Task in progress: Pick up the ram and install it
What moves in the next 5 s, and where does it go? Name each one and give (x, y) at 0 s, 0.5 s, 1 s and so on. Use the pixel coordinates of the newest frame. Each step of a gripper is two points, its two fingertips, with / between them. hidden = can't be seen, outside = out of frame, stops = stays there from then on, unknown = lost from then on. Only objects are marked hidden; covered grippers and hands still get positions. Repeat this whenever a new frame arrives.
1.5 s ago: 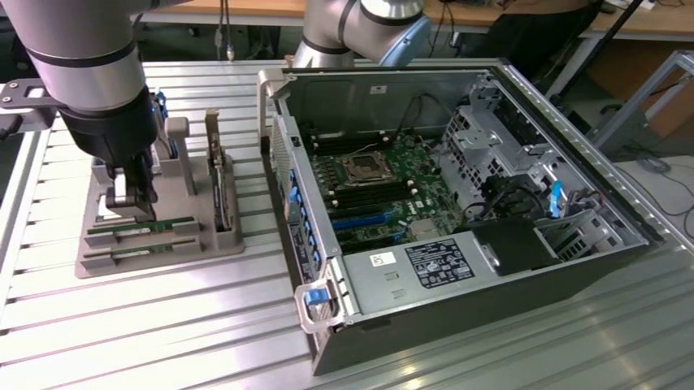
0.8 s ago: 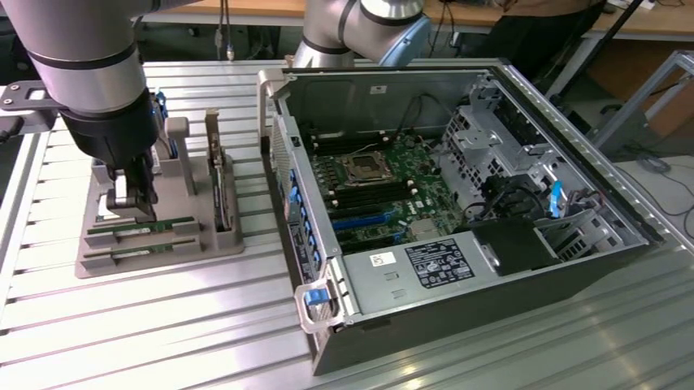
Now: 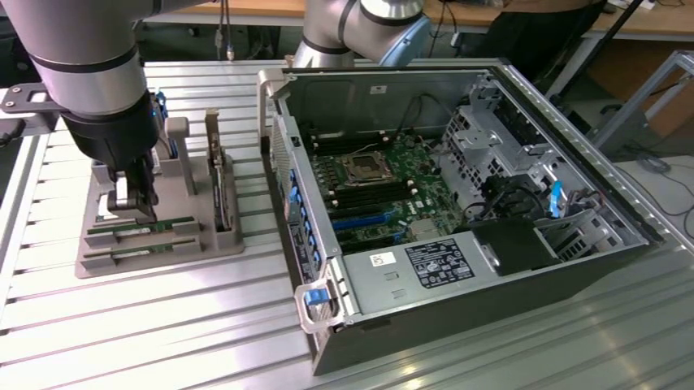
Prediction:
black robot gripper: (146, 223)/(149, 207) (147, 224)/(149, 208) (148, 225)/(149, 210) (149, 226)/(150, 211) (149, 231)/(150, 215) (149, 235)/(151, 220) (149, 238)/(152, 224) (150, 241)/(152, 227) (151, 244)/(153, 231) (152, 247)/(153, 234) (152, 250)/(153, 237)

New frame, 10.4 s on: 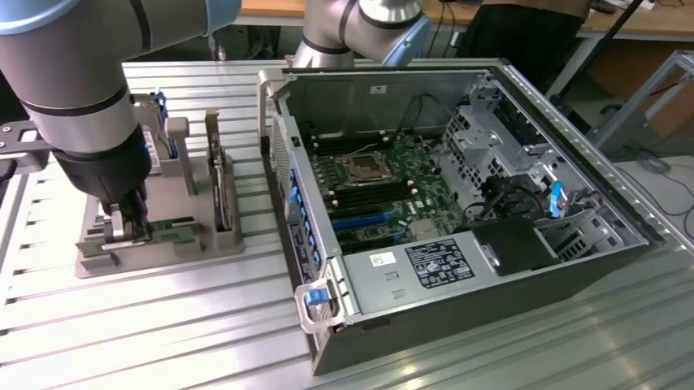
green RAM stick: (137, 241) (134, 235) (129, 229) (124, 222) (121, 217) (118, 213) (115, 208) (111, 201) (106, 191) (97, 176) (88, 161)
black robot gripper: (141, 242)/(142, 238) (139, 236)/(140, 233) (135, 230)/(136, 226) (131, 222)/(132, 219) (129, 217)/(130, 214) (127, 212)/(128, 209) (124, 207)/(125, 203) (121, 200)/(122, 197) (116, 191)/(117, 188) (109, 176)/(110, 172) (101, 160)/(102, 156)

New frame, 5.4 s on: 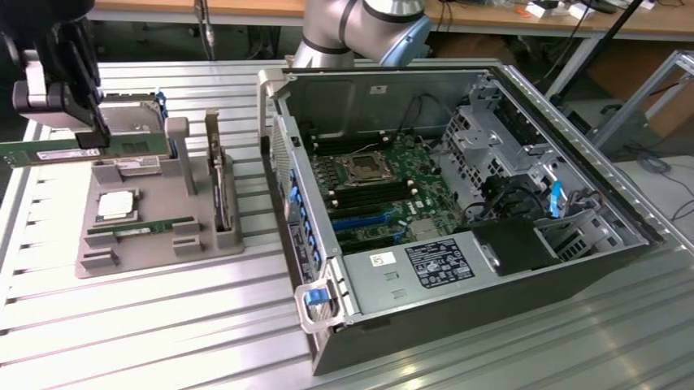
green RAM stick: (81, 149) (83, 140) (96, 137) (113, 136) (127, 135) (139, 134) (152, 133) (165, 133) (176, 132) (185, 131) (193, 131)
black robot gripper: (94, 147)/(95, 143) (97, 138)/(98, 134) (109, 135)/(110, 131) (125, 134)/(126, 129) (139, 133)/(140, 128) (151, 132)/(152, 128) (163, 131)/(164, 127) (176, 131)/(177, 126) (187, 130)/(188, 126) (195, 129)/(196, 125) (204, 128)/(205, 124)

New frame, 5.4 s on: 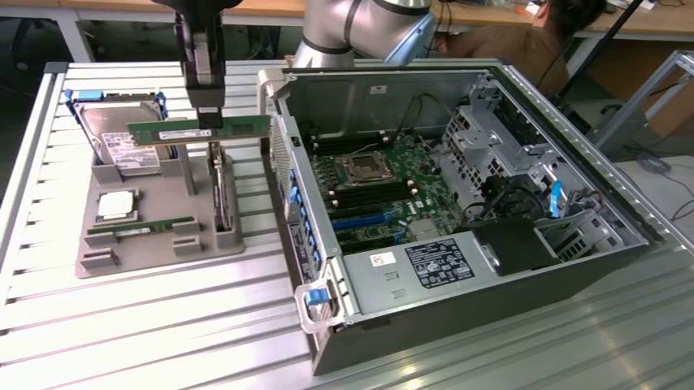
green RAM stick: (200, 130) (204, 130) (209, 130) (214, 129) (219, 129) (226, 129) (229, 128) (233, 128) (236, 128) (240, 127) (244, 127)
black robot gripper: (210, 128)/(211, 124) (216, 128)/(217, 124) (220, 128)/(221, 124) (224, 128)/(226, 124) (230, 127)/(231, 122) (237, 127)/(239, 122) (241, 126)/(241, 122) (244, 126)/(244, 121) (248, 126)/(248, 121) (252, 126)/(252, 121) (256, 125)/(256, 121)

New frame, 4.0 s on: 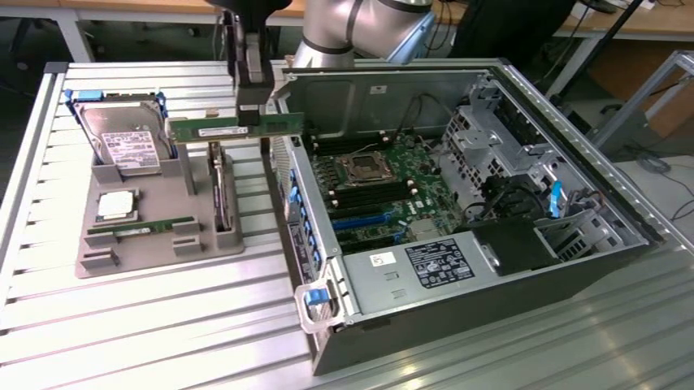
green RAM stick: (236, 128) (240, 127) (244, 127) (248, 127) (252, 127) (257, 127) (260, 126) (264, 126) (268, 126) (273, 125) (277, 125)
black robot gripper: (248, 126)/(248, 121) (252, 126)/(252, 121) (256, 125)/(256, 121) (260, 125)/(260, 120) (264, 125)/(264, 120) (269, 124)/(269, 120) (272, 124)/(272, 120) (276, 124)/(276, 119) (280, 123)/(280, 119) (285, 123)/(284, 119) (289, 123)/(289, 119)

